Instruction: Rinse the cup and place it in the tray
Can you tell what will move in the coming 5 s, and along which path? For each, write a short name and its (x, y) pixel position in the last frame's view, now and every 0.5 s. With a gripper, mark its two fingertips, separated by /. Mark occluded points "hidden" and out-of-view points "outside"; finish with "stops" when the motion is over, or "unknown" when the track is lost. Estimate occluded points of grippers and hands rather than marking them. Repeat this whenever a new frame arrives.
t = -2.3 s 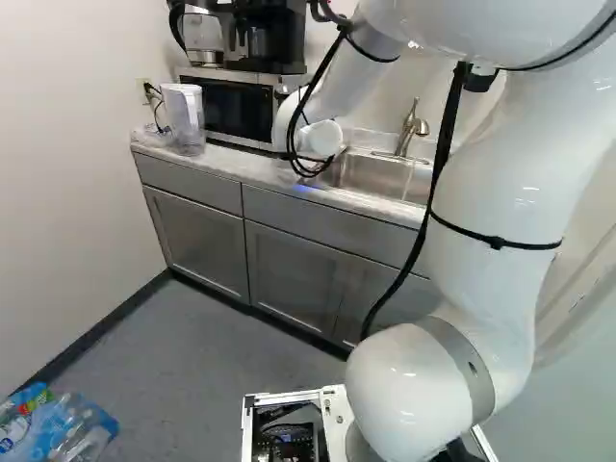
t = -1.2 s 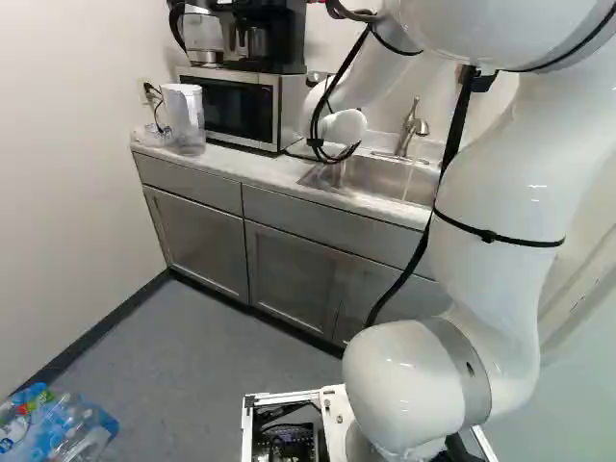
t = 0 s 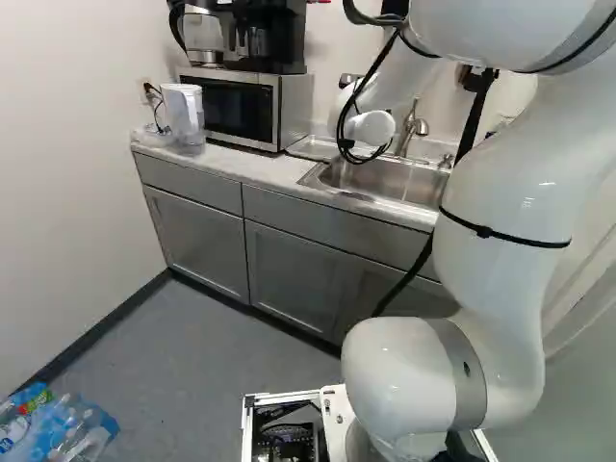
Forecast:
black cup: (348, 129) (362, 138) (375, 146) (385, 163) (397, 173) (407, 182) stops
robot gripper: (340, 120)/(359, 123) (353, 129)/(372, 132) (366, 138)/(385, 141) (377, 154)/(397, 157) (389, 165)/(408, 168) (399, 173)/(419, 177) stops

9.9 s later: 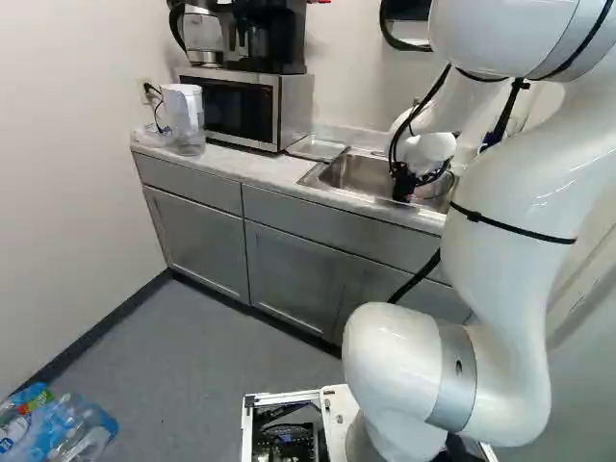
black cup: (405, 182) (393, 177) (381, 168) (375, 157) (375, 147) (374, 138) (375, 132) (374, 132) stops
robot gripper: (398, 173)/(417, 177) (384, 169)/(404, 173) (372, 159)/(392, 162) (365, 148)/(386, 151) (365, 139)/(386, 142) (364, 130)/(386, 133) (366, 123)/(387, 126) (366, 122)/(387, 127) (367, 121)/(385, 131) (370, 118)/(383, 134) (373, 116)/(382, 135)

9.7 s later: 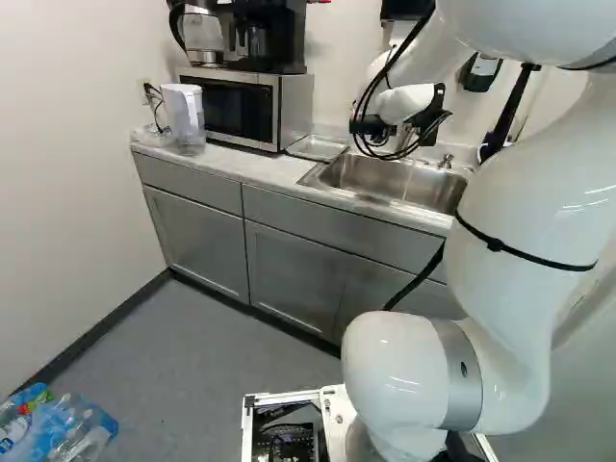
black cup: (372, 124) (372, 126) (372, 127) (372, 129) (372, 131) (374, 132) (374, 131) (367, 129) (354, 122) (340, 119) (328, 124)
robot gripper: (378, 115)/(376, 135) (375, 115)/(379, 135) (373, 116)/(381, 135) (371, 118)/(383, 134) (368, 120)/(384, 132) (366, 122)/(386, 129) (365, 122)/(386, 126) (357, 120)/(378, 123) (344, 114)/(365, 117) (331, 111)/(351, 114) (320, 116)/(339, 118)

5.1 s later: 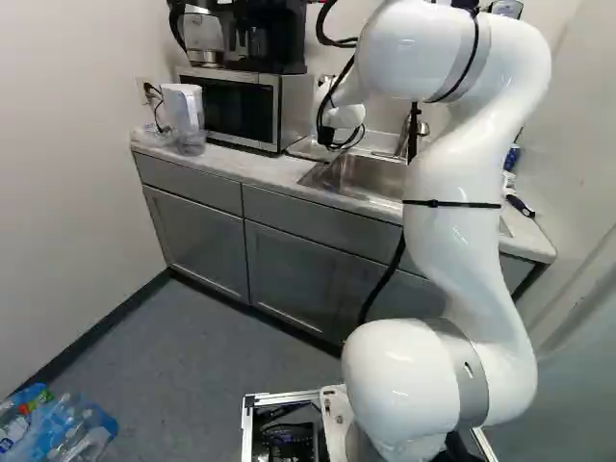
robot gripper: (318, 117)/(337, 119) (316, 125)/(334, 127) (312, 127)/(337, 130) (307, 122)/(343, 126) (308, 113)/(346, 117) (311, 104)/(349, 108) (320, 96)/(358, 100) (332, 92)/(370, 96) (346, 88)/(384, 92) (359, 83)/(397, 88) (368, 80)/(406, 85)

